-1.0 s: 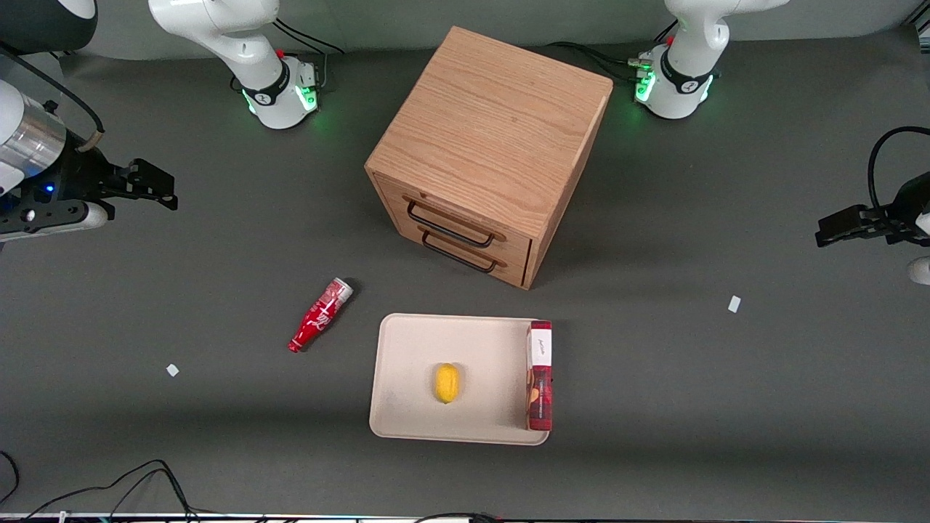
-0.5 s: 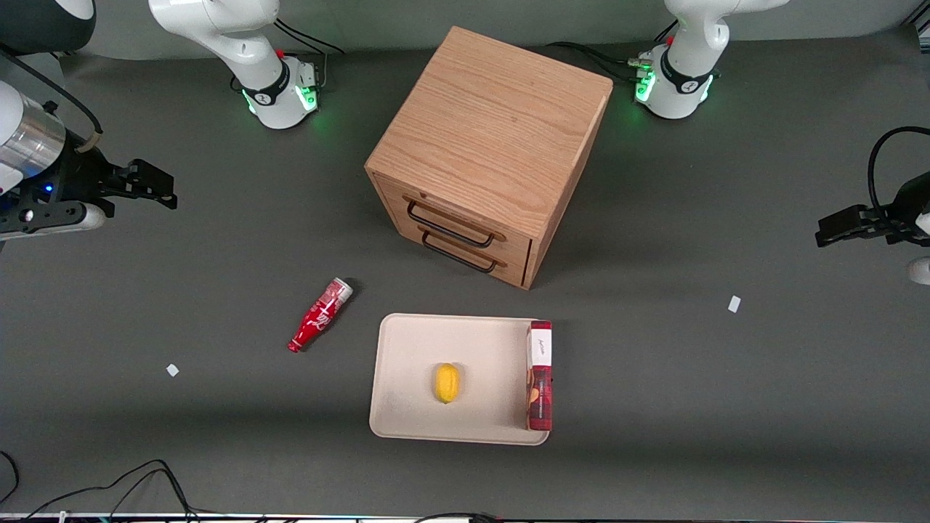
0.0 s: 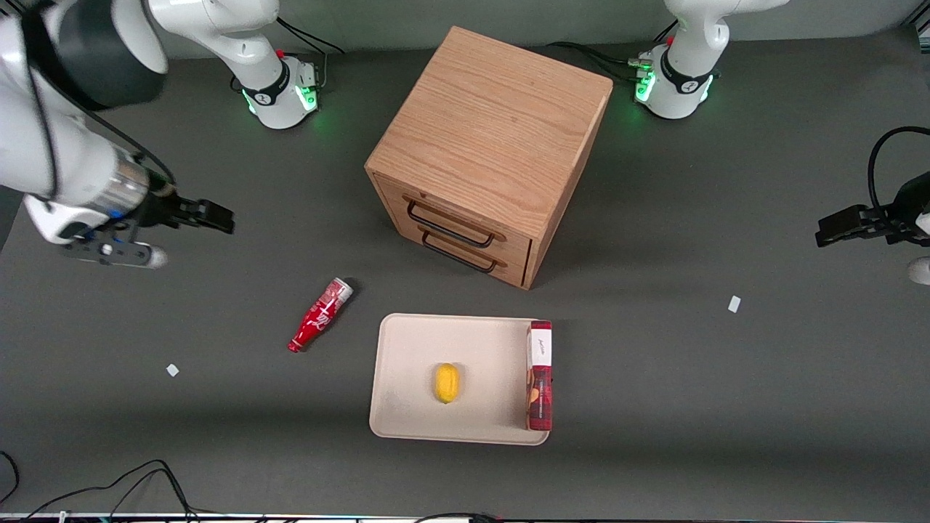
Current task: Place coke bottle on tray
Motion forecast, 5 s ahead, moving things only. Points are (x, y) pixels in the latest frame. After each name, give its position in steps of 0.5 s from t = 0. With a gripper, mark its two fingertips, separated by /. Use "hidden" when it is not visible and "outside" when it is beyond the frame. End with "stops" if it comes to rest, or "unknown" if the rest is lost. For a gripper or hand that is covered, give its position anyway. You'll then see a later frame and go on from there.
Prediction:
red coke bottle: (321, 314) (321, 314) (321, 314) (321, 314) (321, 314) (321, 314) (322, 316) (314, 314) (278, 295) (228, 259) (229, 260)
gripper: (182, 224)/(231, 229) (256, 263)/(296, 276) (285, 293)/(319, 310) (306, 298)/(337, 317) (311, 301)/(342, 319) (312, 302)/(343, 319) (320, 307)/(337, 317) (315, 310)/(332, 321) (279, 284)/(299, 296) (222, 241)/(248, 254) (215, 237)/(242, 249)

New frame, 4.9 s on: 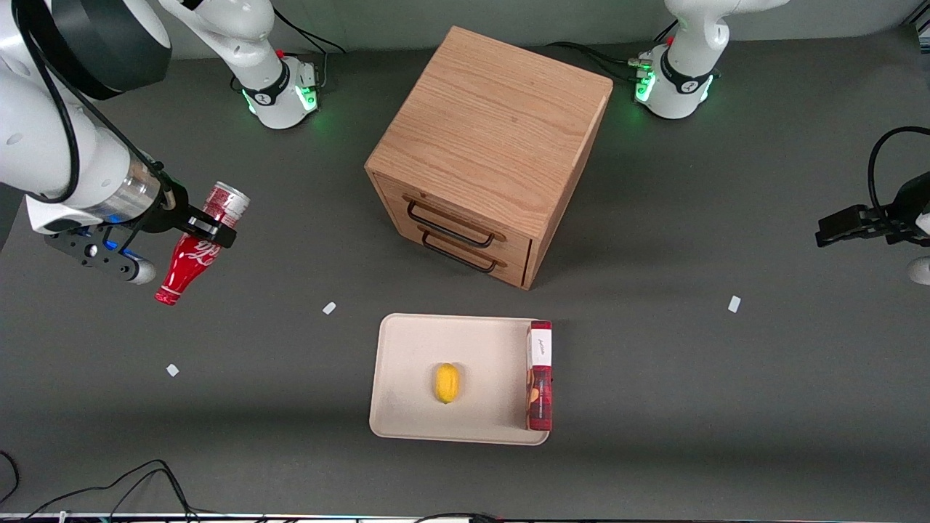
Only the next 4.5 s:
red coke bottle: (202, 243) (295, 303) (330, 328) (364, 353) (391, 373) stops
gripper: (204, 229)/(232, 242) (289, 289)/(315, 296) (357, 343)/(380, 348) (379, 359)/(402, 360) (382, 367)/(406, 368) (373, 370)/(412, 371) (331, 346)/(375, 350) (280, 312)/(326, 319) (211, 280)/(262, 285) (128, 225)/(182, 224)

